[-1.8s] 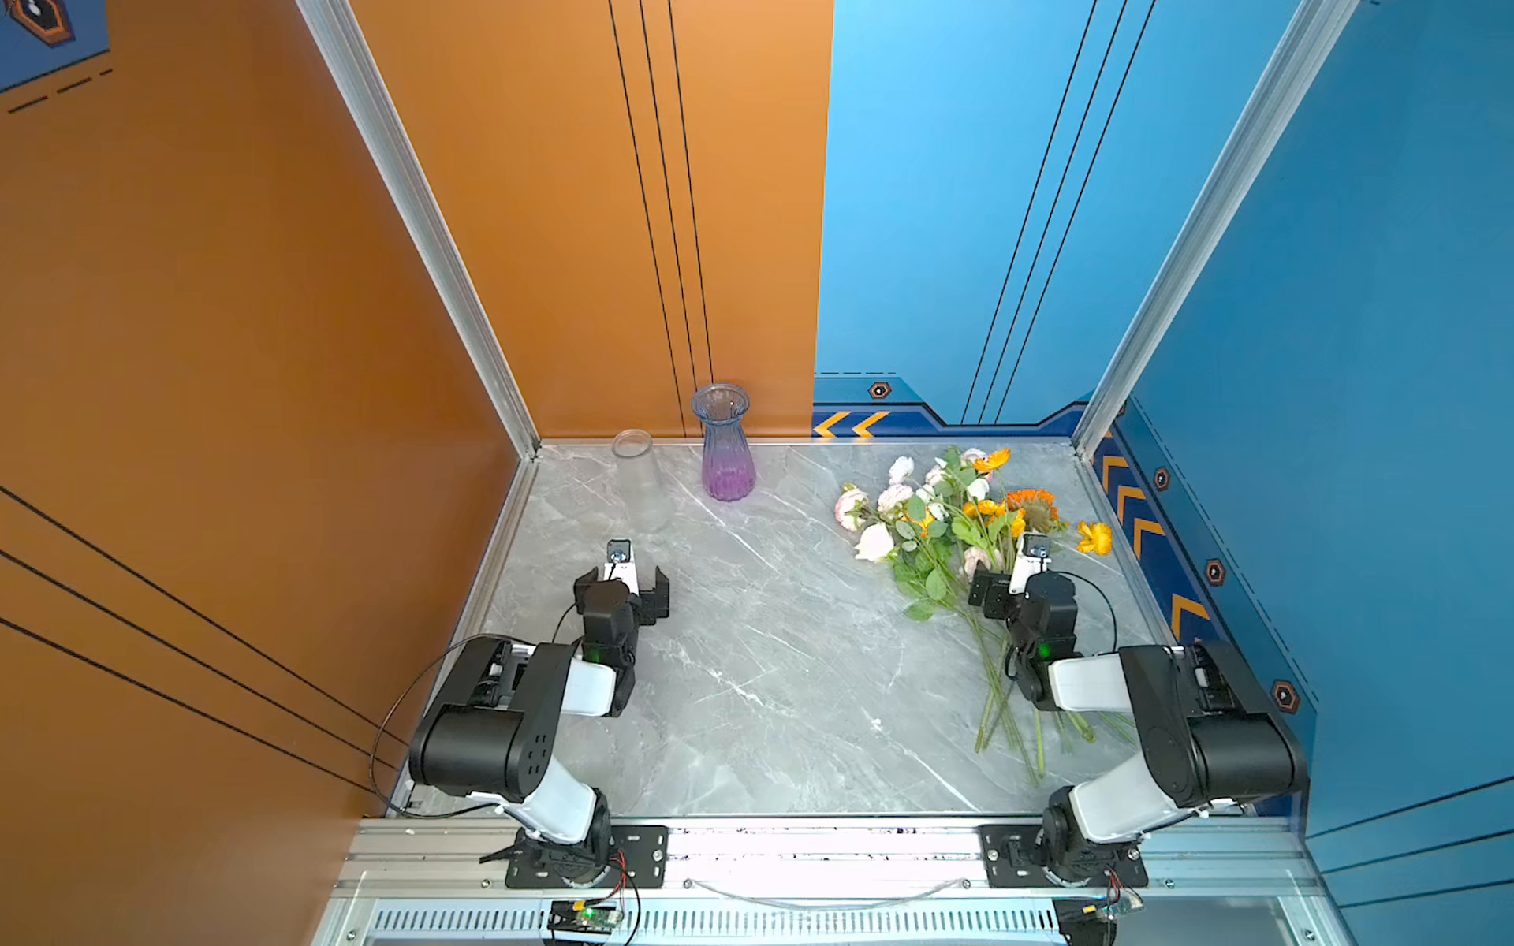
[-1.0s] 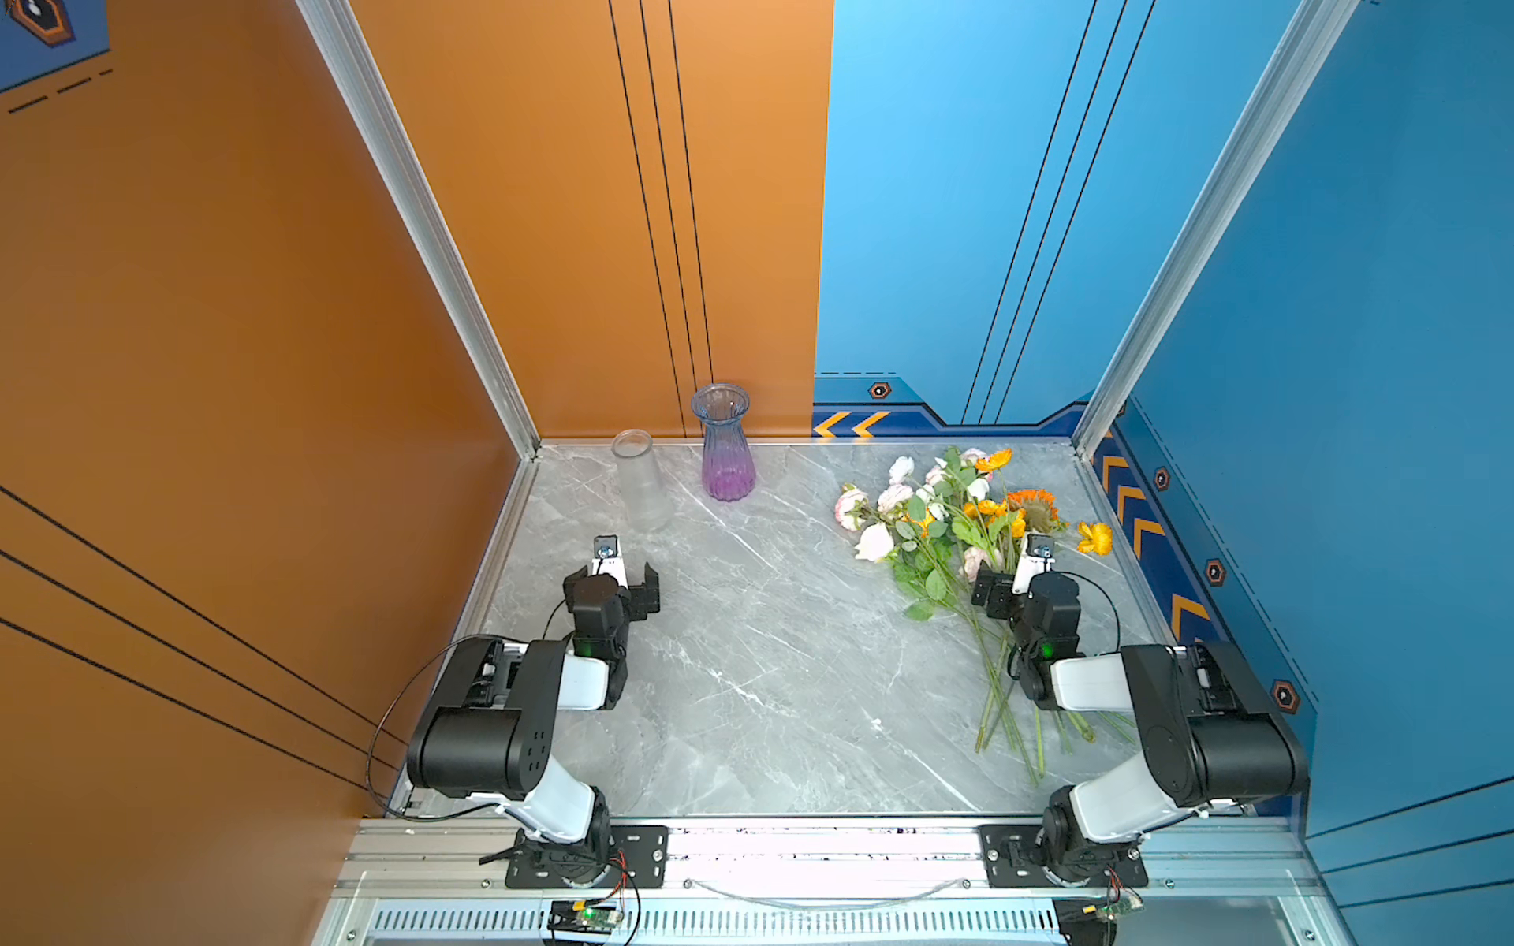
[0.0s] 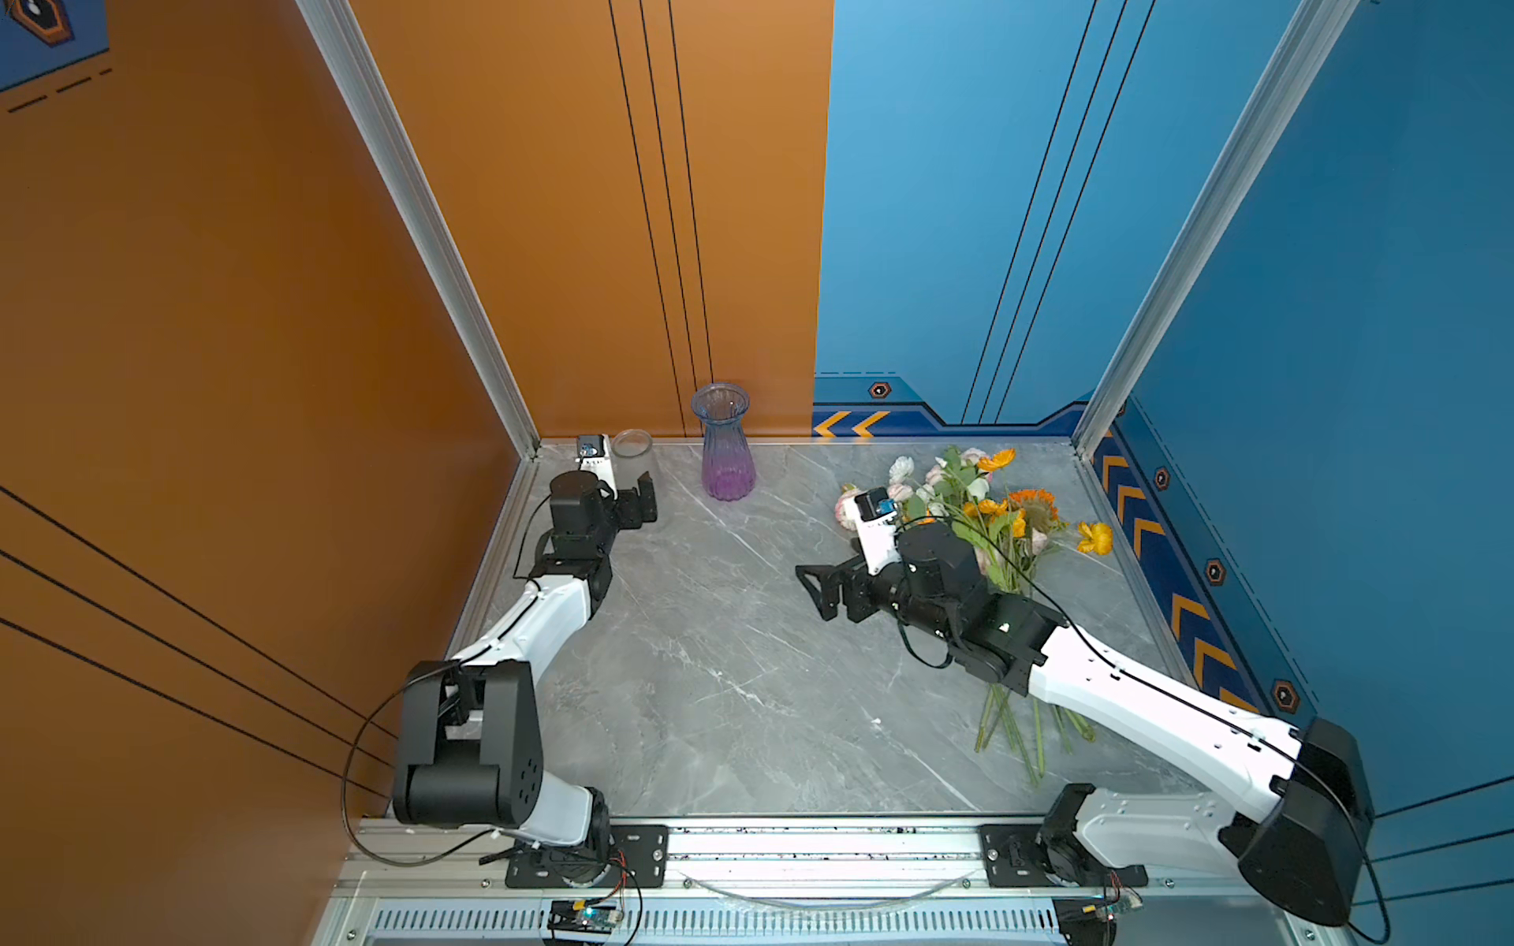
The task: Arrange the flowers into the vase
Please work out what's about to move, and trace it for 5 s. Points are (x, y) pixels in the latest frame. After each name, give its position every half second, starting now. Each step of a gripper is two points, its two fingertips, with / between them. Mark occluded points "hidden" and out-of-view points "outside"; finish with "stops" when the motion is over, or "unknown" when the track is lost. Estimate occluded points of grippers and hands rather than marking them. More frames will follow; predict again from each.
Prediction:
clear glass vase: (639, 480) (639, 480) (639, 480) (639, 485) (676, 517) (755, 574) (799, 608) stops
robot's left gripper: (589, 479)/(648, 477) (607, 451)/(660, 450) (615, 457)/(666, 456) (623, 452)/(658, 454) (641, 478)/(678, 484) (750, 533)/(785, 557) (790, 567)/(822, 597) (792, 567)/(825, 593) (785, 556)/(833, 594) (803, 505)/(843, 561) (877, 569)/(891, 640)
robot's right gripper: (801, 569)/(855, 544) (727, 582)/(780, 549) (724, 585)/(777, 551) (723, 591)/(775, 557) (734, 606)/(786, 573) (842, 611)/(897, 596) (880, 620)/(935, 611) (877, 623)/(933, 614) (876, 625)/(932, 616) (905, 611)/(962, 612) (952, 627)/(989, 628)

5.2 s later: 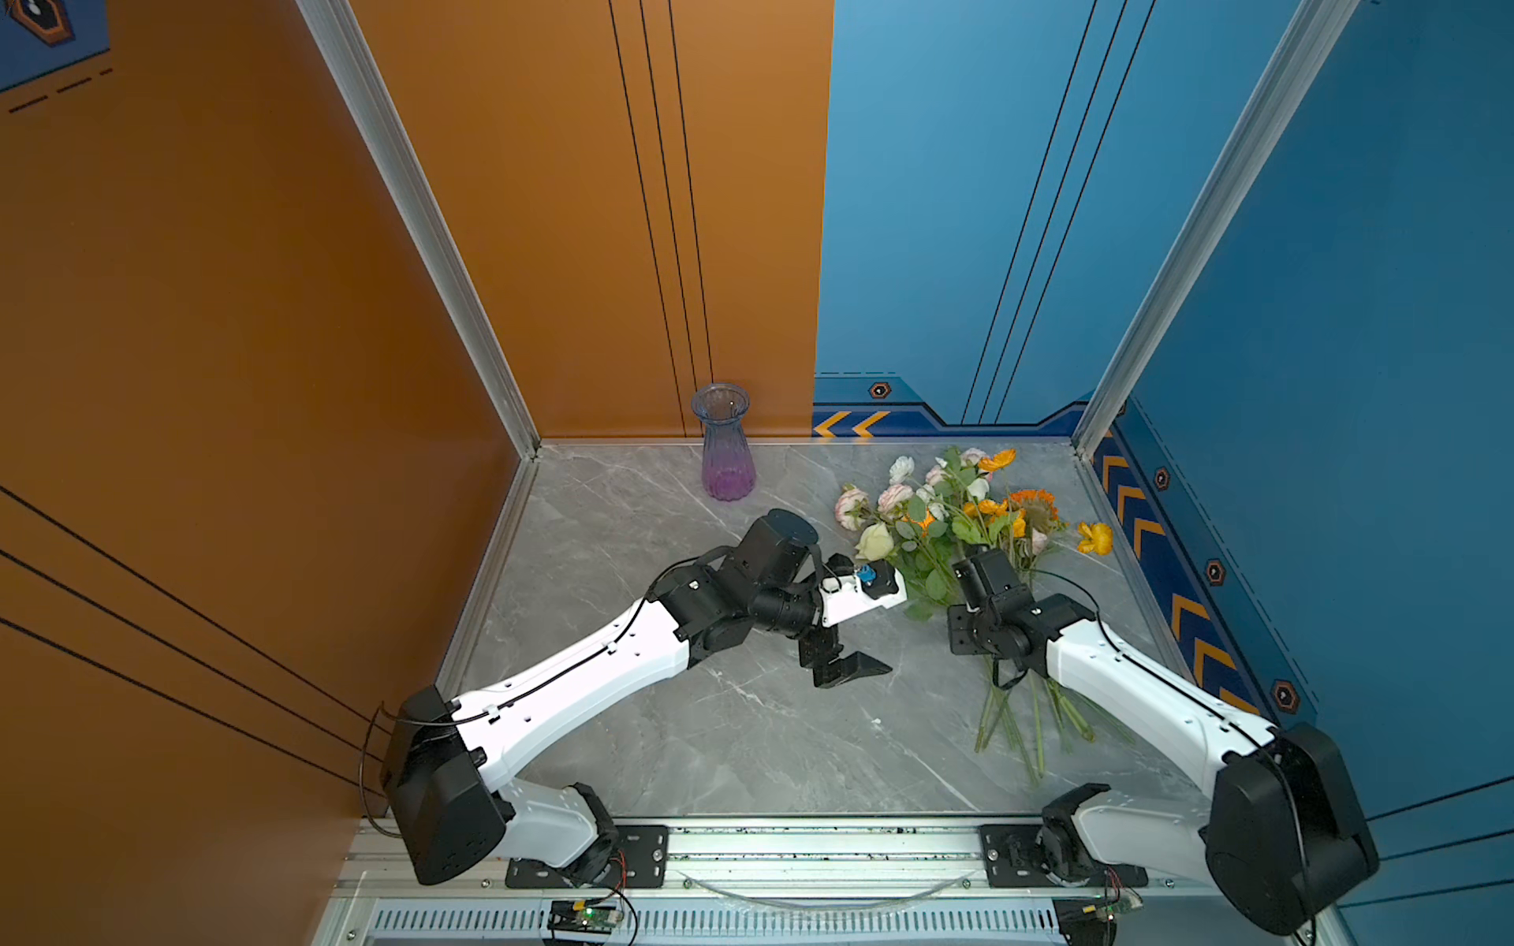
pink rose stem with bud: (923, 577) (923, 577) (923, 577) (927, 572) (932, 571) (937, 563) (932, 520) (927, 449) (854, 288) (775, 272) (760, 352)
robot's left gripper: (876, 596)/(887, 669) (868, 596)/(879, 669) (869, 598)/(880, 669) (868, 597)/(880, 669) (869, 600)/(881, 671) (871, 601)/(882, 673) (868, 597)/(880, 669) (822, 556)/(838, 638) (766, 537)/(792, 607) (762, 531)/(788, 598) (759, 523)/(786, 590)
robot's right gripper: (956, 627)/(985, 627) (963, 624)/(982, 623) (962, 620)/(974, 619) (961, 613)/(966, 613) (964, 611)/(969, 610) (969, 602)/(971, 601) (958, 568)/(961, 568) (949, 518)/(952, 517) (888, 427)/(891, 426) (822, 403)/(825, 402) (801, 474)/(804, 472)

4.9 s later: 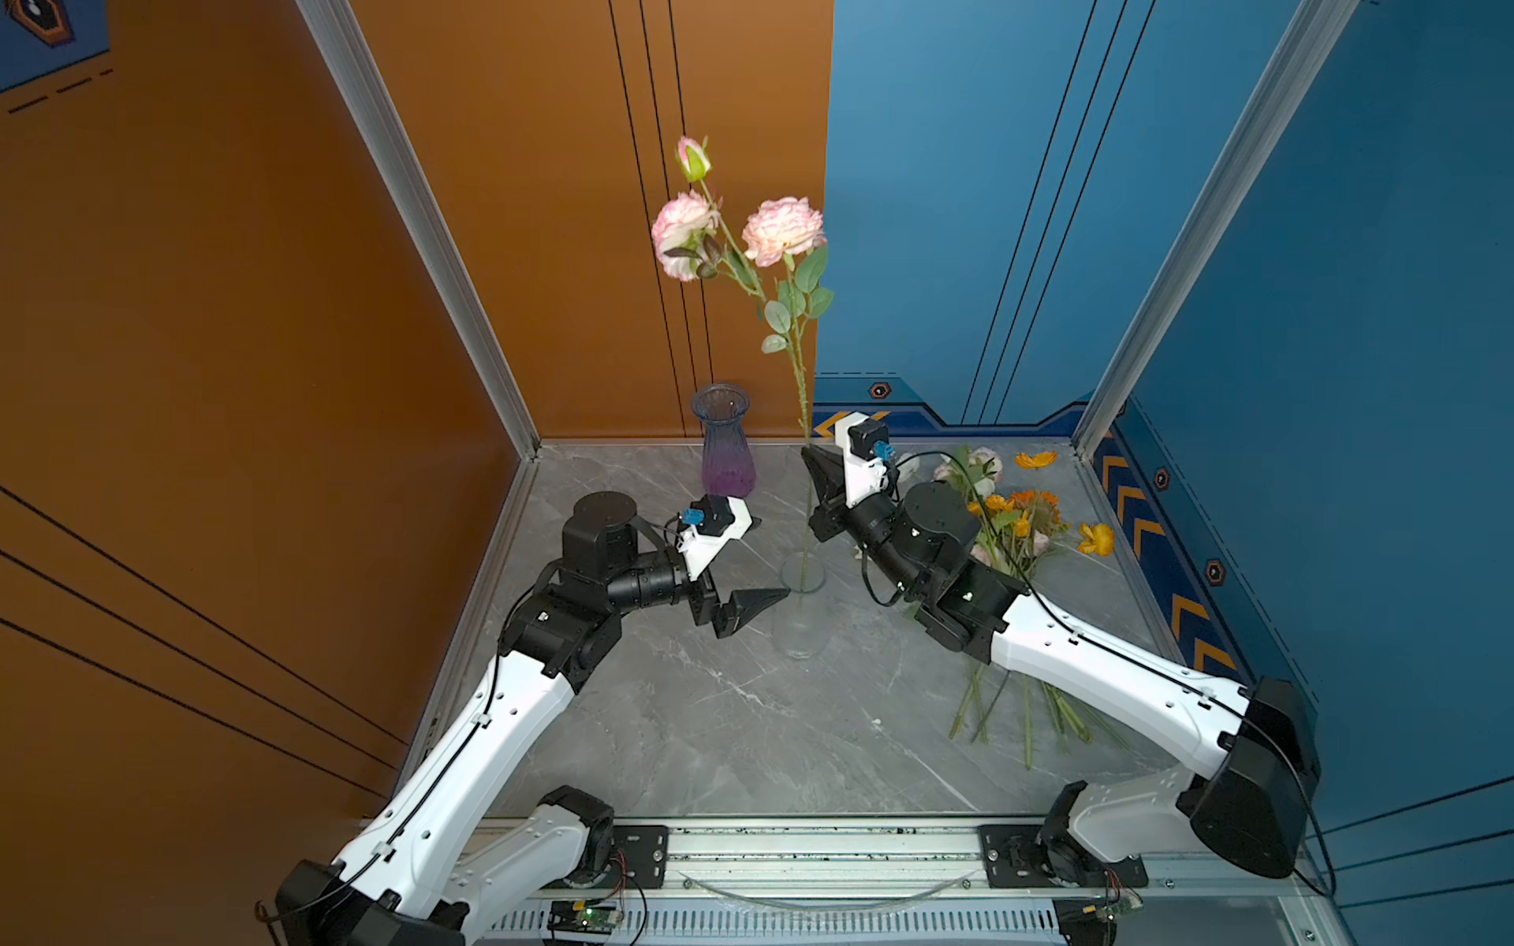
pink rose stem with bud: (759, 338) (764, 407) (778, 427) (775, 431) (769, 434) (781, 435) (757, 440) stops
robot's left gripper: (759, 524)/(786, 590) (763, 530)/(789, 599) (765, 532)/(790, 601) (766, 532)/(790, 601) (766, 532)/(790, 601) (768, 534)/(792, 603) (814, 571)/(830, 645) (842, 596)/(861, 670) stops
robot's right gripper: (806, 448)/(808, 447) (807, 506)/(809, 504) (810, 528)/(813, 527) (805, 534)/(808, 533) (795, 542)/(810, 536) (791, 548)/(819, 537) (903, 526)/(948, 525) (1025, 605)/(1054, 615) (1009, 627)/(1031, 633) (1005, 621)/(1023, 625) (1006, 623)/(1016, 624)

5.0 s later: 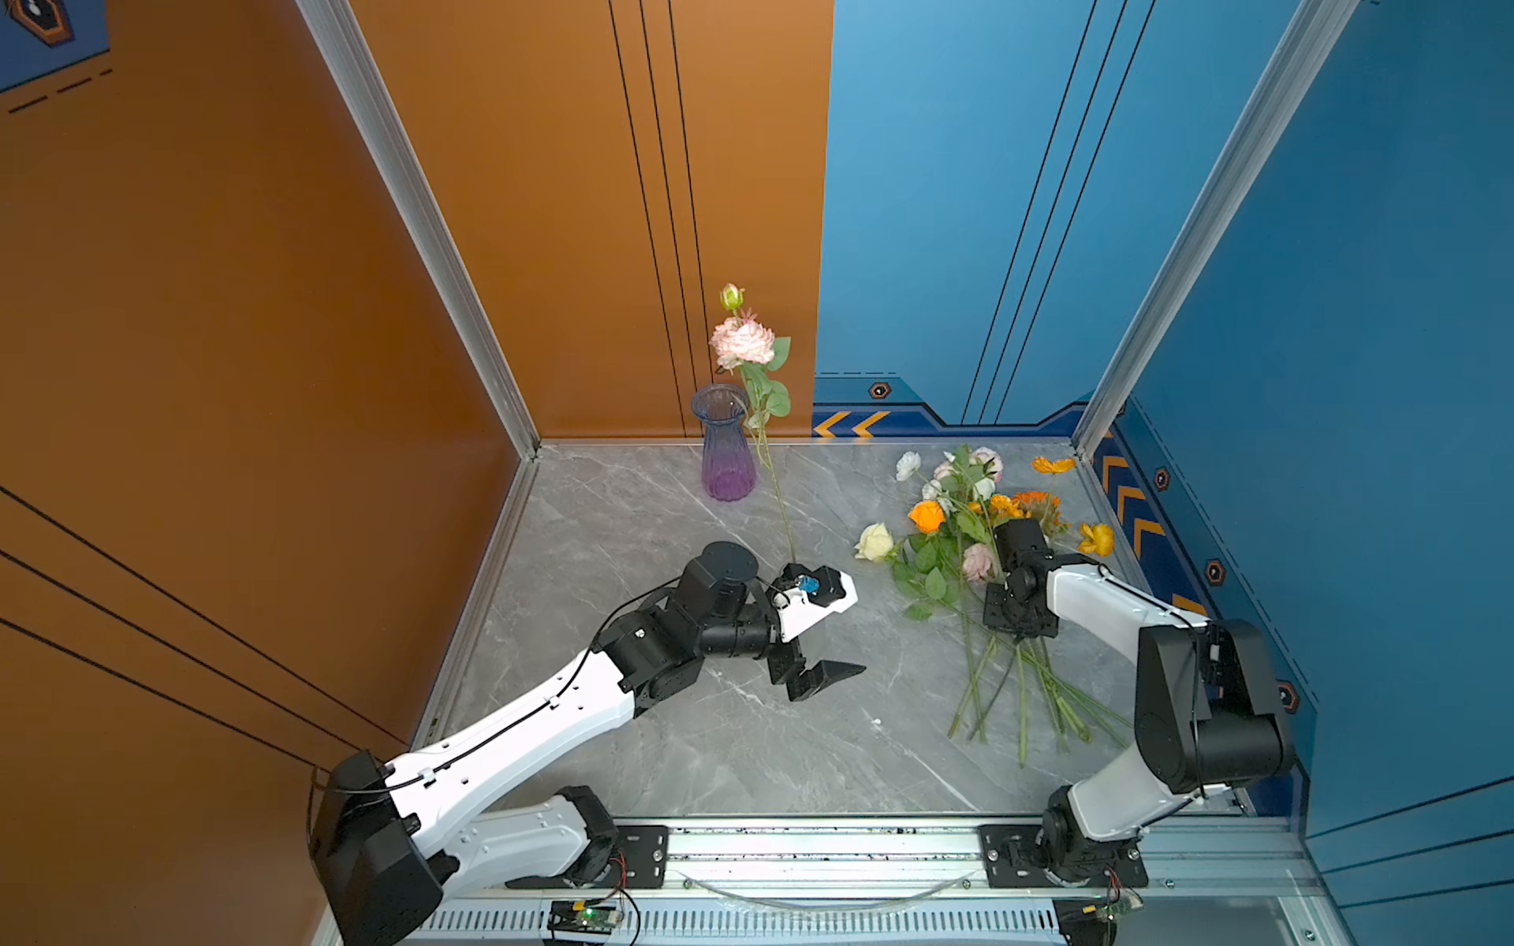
white poppy stem: (984, 575) (982, 544) (979, 513) (993, 426) (965, 404) (916, 279) (845, 272) (840, 300) (882, 286) (854, 334) (829, 391)
orange poppy stem: (1010, 570) (990, 557) (970, 544) (904, 553) stops
robot's left gripper: (843, 596)/(862, 669) (843, 596)/(862, 669) (841, 594)/(861, 668) (841, 594)/(861, 668) (833, 592)/(853, 668) (781, 591)/(803, 674) (749, 558)/(783, 629) stops
robot's right gripper: (1006, 623)/(1016, 624) (999, 603)/(1003, 603) (1007, 557)/(1012, 556) (1027, 516)/(1033, 516) (988, 521)/(993, 520) (903, 446)/(908, 445) (828, 433)/(833, 432) (824, 455)/(828, 454) (847, 443)/(852, 443) (845, 471)/(850, 470) (821, 524)/(826, 523)

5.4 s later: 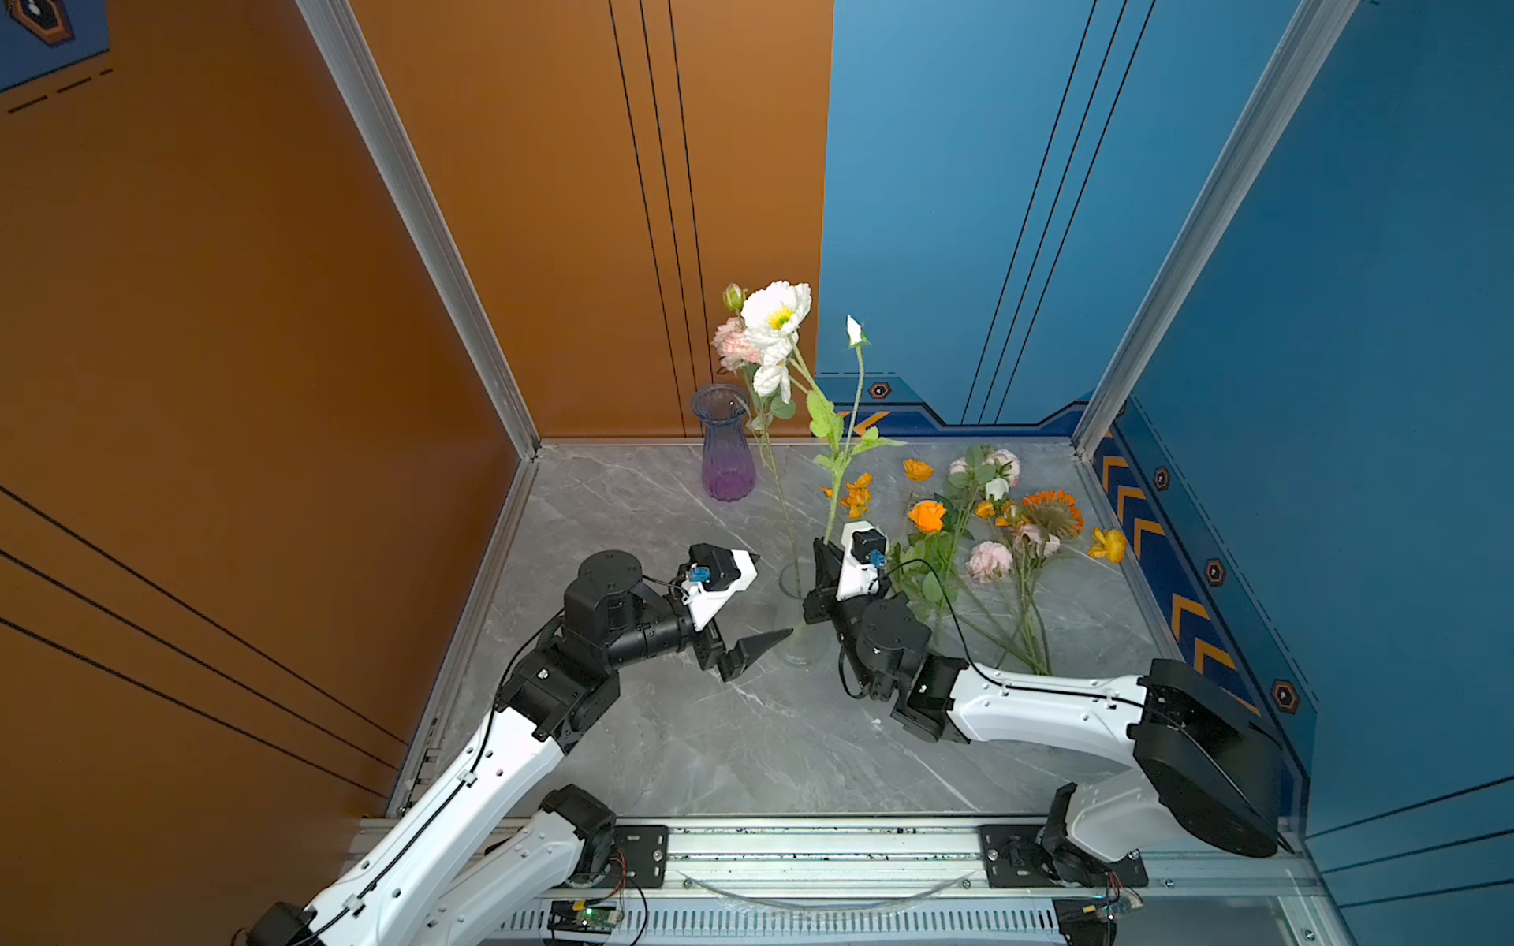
orange poppy stem: (911, 563) (911, 563) (911, 563) (911, 563) (911, 563) (911, 563) (911, 563) (910, 563) (910, 551) (913, 520) (934, 435)
robot's left gripper: (758, 560)/(789, 629) (759, 559)/(790, 628) (760, 559)/(791, 629) (764, 561)/(794, 631) (804, 595)/(825, 670) (809, 607)/(828, 679) (809, 610)/(828, 681) (808, 609)/(827, 679) (808, 609)/(827, 679) (806, 610)/(825, 681) (773, 585)/(799, 660)
robot's right gripper: (816, 542)/(821, 541) (807, 546)/(820, 544) (801, 555)/(830, 550) (810, 558)/(864, 550) (913, 548)/(967, 549) (929, 611)/(958, 609) (908, 621)/(929, 619) (904, 627)/(924, 624) (904, 624)/(910, 623) (908, 588)/(912, 587) (950, 517)/(954, 517)

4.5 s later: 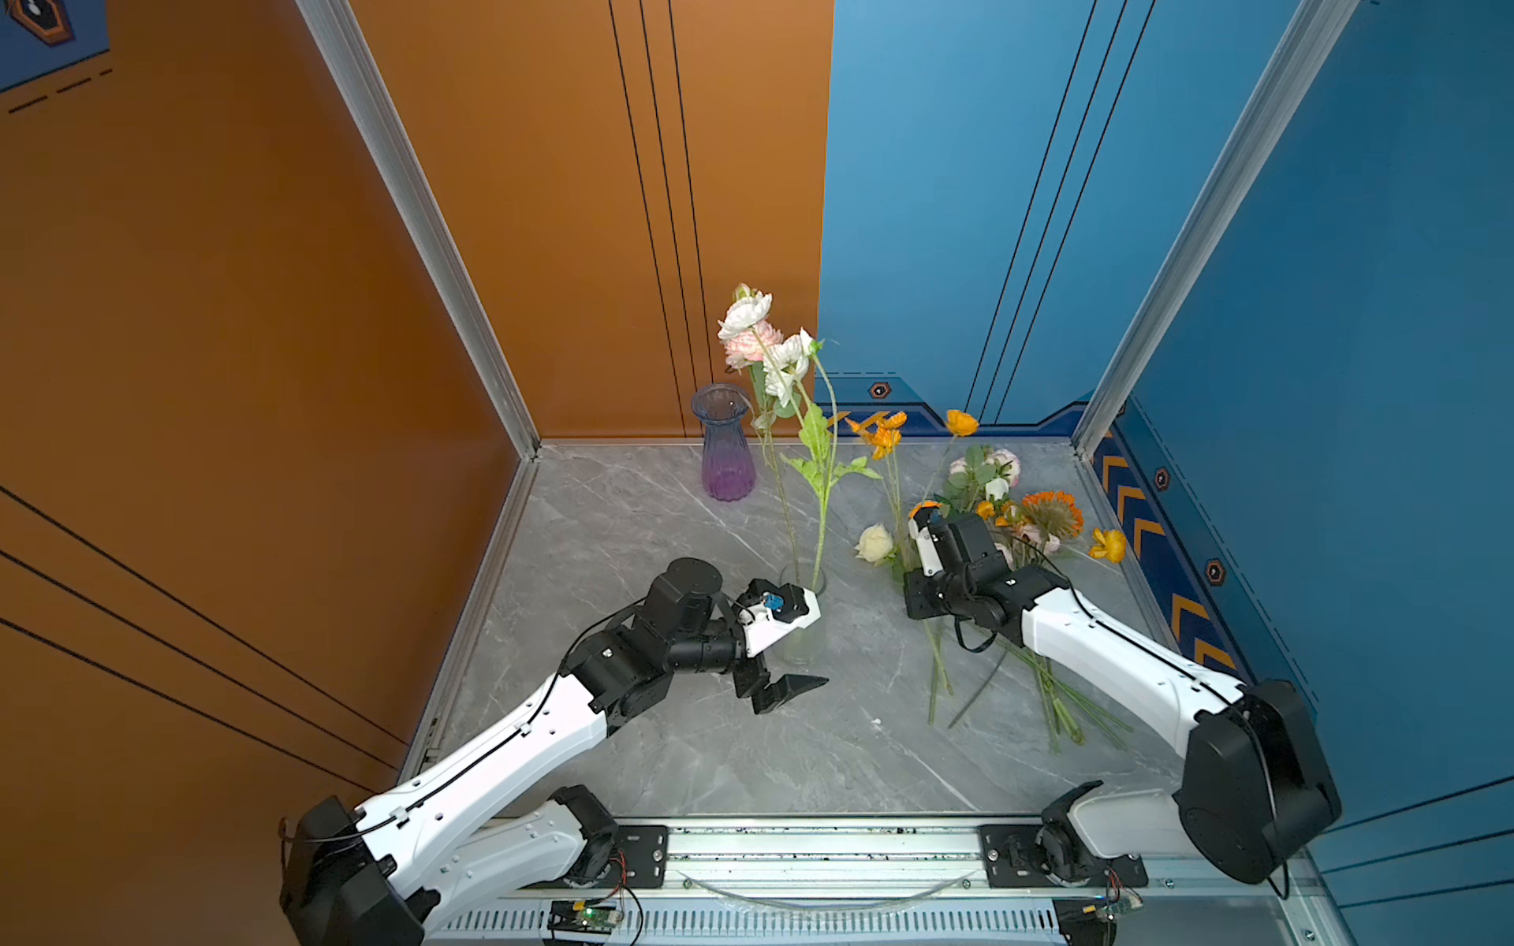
white poppy stem: (802, 445) (802, 445) (802, 445) (802, 445) (802, 445) (803, 445) (805, 444) (841, 444) (871, 451) stops
orange poppy stem: (913, 520) (934, 435) (887, 387) (757, 414) (714, 445) (728, 462) (745, 473) (760, 477) (779, 498) (792, 508) (792, 508)
robot's left gripper: (806, 610)/(825, 681) (773, 585)/(799, 660) (751, 589)/(784, 665) (747, 590)/(781, 665) (745, 591)/(780, 665) (747, 591)/(781, 665) (749, 591)/(782, 663) (750, 590)/(783, 663) (751, 590)/(784, 663) (762, 596)/(791, 670) (862, 636)/(867, 723)
robot's right gripper: (908, 588)/(912, 587) (950, 516)/(954, 517) (838, 512)/(843, 508) (745, 523)/(750, 519) (736, 534)/(740, 529) (753, 545)/(758, 541) (762, 560)/(772, 552) (761, 564)/(780, 549) (754, 572)/(782, 551) (842, 547)/(909, 523) (1035, 570)/(1072, 589)

